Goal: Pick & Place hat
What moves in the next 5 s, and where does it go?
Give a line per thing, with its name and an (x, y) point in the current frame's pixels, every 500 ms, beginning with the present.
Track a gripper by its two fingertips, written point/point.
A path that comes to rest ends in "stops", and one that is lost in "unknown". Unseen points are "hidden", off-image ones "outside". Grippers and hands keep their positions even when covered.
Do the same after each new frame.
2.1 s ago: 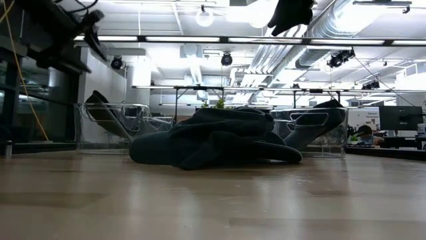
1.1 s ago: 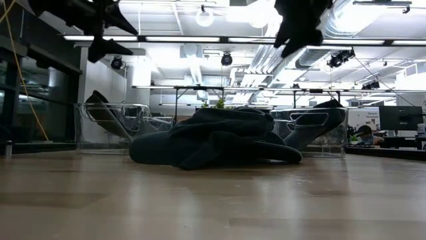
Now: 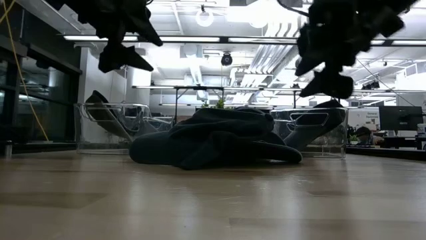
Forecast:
dark baseball cap: (205, 138) (205, 138) (205, 138) (205, 138) (205, 138) (205, 138) (205, 138) (218, 136) (228, 135) (237, 135) (244, 134)
dark baseball cap: (241, 143) (241, 143) (241, 143) (241, 143) (241, 143) (241, 143) (241, 143) (252, 142) (253, 143) stops
robot's left gripper: (153, 69)/(161, 46) (151, 69)/(162, 47) (149, 89)/(163, 69) (128, 122)/(149, 109) (126, 139)/(147, 130) (128, 141)/(149, 132) (132, 140)/(152, 132) (144, 147)/(165, 137) (149, 146)/(171, 132) (174, 129)/(188, 115) (193, 111)/(204, 97)
robot's right gripper: (296, 74)/(300, 94) (302, 79)/(307, 103) (311, 82)/(316, 107) (314, 81)/(318, 107) (316, 75)/(318, 101) (332, 53)/(331, 82) stops

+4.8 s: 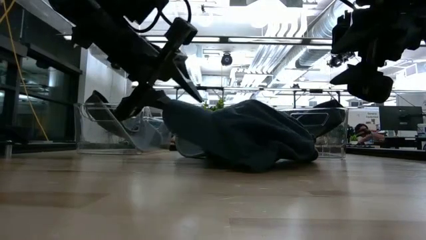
dark baseball cap: (243, 135) (245, 132) (249, 123) (262, 89) (265, 60) (266, 57) (266, 52) (267, 44) (267, 35) (269, 31) (276, 36)
robot's left gripper: (189, 115)/(201, 101) (198, 104)/(199, 103) (208, 89)/(208, 89) (213, 50)/(213, 49) (209, 19)/(209, 19) (210, 17)/(210, 17) (210, 14)/(210, 14) (211, 9)/(211, 9) (211, 9)/(211, 9) (215, 4)/(215, 4) (223, 10)/(223, 10)
robot's right gripper: (334, 52)/(332, 81) (338, 50)/(334, 80) (340, 40)/(335, 71) (342, 30)/(336, 61) (332, 22)/(327, 52) (326, 16)/(320, 51) (320, 20)/(316, 53) (310, 2)/(304, 37) outside/(289, 16) outside/(288, 15) outside/(287, 18)

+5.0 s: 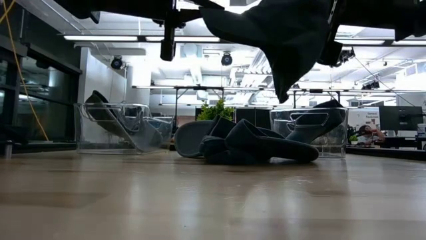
dark baseball cap: (276, 37) (284, 39) (289, 40) (289, 40) (291, 43) (297, 46) (306, 45) (307, 58) (306, 67) (312, 73) (316, 92)
robot's left gripper: (223, 10)/(223, 10) (248, 9)/(248, 9) (248, 15)/(248, 12) (248, 12)/(250, 4) (225, 25)/outside (181, 24)/(191, 4) (173, 26)/(185, 12) (166, 23)/(178, 19) (169, 41)/(181, 38) stops
robot's right gripper: outside/(287, 18) outside/(285, 13) outside/(290, 0) outside (292, 1)/(292, 3) (286, 10)/(286, 12) (295, 13)/(295, 14) (287, 44)/(287, 45) (284, 51)/(285, 52) (296, 64)/(297, 65) (291, 83)/(292, 83)

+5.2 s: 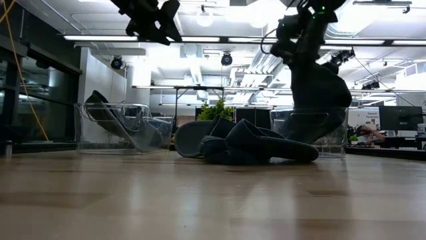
dark baseball cap: (316, 100) (313, 110) (311, 111) (312, 104) (313, 107) (315, 110) stops
robot's left gripper: (171, 43)/(182, 41) (171, 43)/(182, 41) (171, 43)/(182, 40) (171, 43)/(182, 40) (170, 44)/(181, 41) (170, 44)/(181, 42) (170, 44)/(181, 42) (170, 46)/(181, 43) (171, 51)/(182, 46) (170, 59)/(181, 50) (178, 69)/(191, 57)
robot's right gripper: (292, 90)/(293, 90) (288, 105)/(289, 106) (283, 108)/(284, 109) (286, 90)/(286, 91) (290, 104)/(290, 104) (293, 111)/(297, 113) (292, 96)/(303, 102) (305, 74)/(316, 81) (317, 51)/(322, 57) (317, 43)/(319, 47) (323, 54)/(323, 59)

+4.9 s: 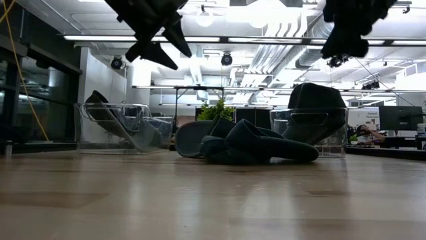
dark baseball cap: (256, 143) (256, 143) (256, 143) (256, 143) (256, 143) (256, 143) (256, 143) (256, 143) (260, 134) (270, 112) (279, 90)
robot's left gripper: (177, 67)/(190, 56) (181, 83)/(197, 69) (188, 111)/(208, 95) (184, 144)/(209, 128) (188, 144)/(211, 131) (195, 142)/(217, 128) (194, 147)/(216, 134) (209, 158)/(230, 143) (219, 152)/(221, 151) (238, 102)/(238, 102) (260, 47)/(260, 47)
robot's right gripper: (321, 52)/(322, 56) (336, 51)/(335, 57) (346, 48)/(344, 55) (351, 48)/(348, 55) (350, 49)/(347, 56) (350, 49)/(347, 56) (349, 49)/(345, 56) (347, 47)/(344, 54) (350, 45)/(347, 52) (349, 7)/(343, 18) outside

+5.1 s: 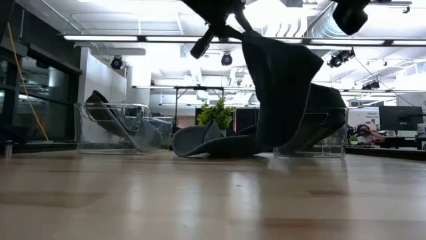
dark baseball cap: (281, 85) (278, 73) (276, 69) (277, 65) (277, 65) (277, 64) (279, 64) (281, 63) (285, 64) (291, 66) (298, 54)
robot's left gripper: (259, 44)/(259, 44) (262, 32)/(262, 32) (261, 30)/(261, 30) (264, 25)/(264, 25) (264, 24)/(264, 24) (265, 24)/(265, 23) (265, 23)/(265, 23) (263, 26)/(266, 21) (258, 34)/(273, 11) (244, 28)/(260, 3) (221, 28)/(239, 9)
robot's right gripper: outside outside outside/(287, 22) (278, 19)/(274, 31) (270, 37)/(274, 41) (275, 44)/(278, 49) (279, 50)/(279, 50) (279, 46)/(279, 46) (280, 47)/(280, 48) (283, 49)/(283, 49) (290, 28)/(290, 28)

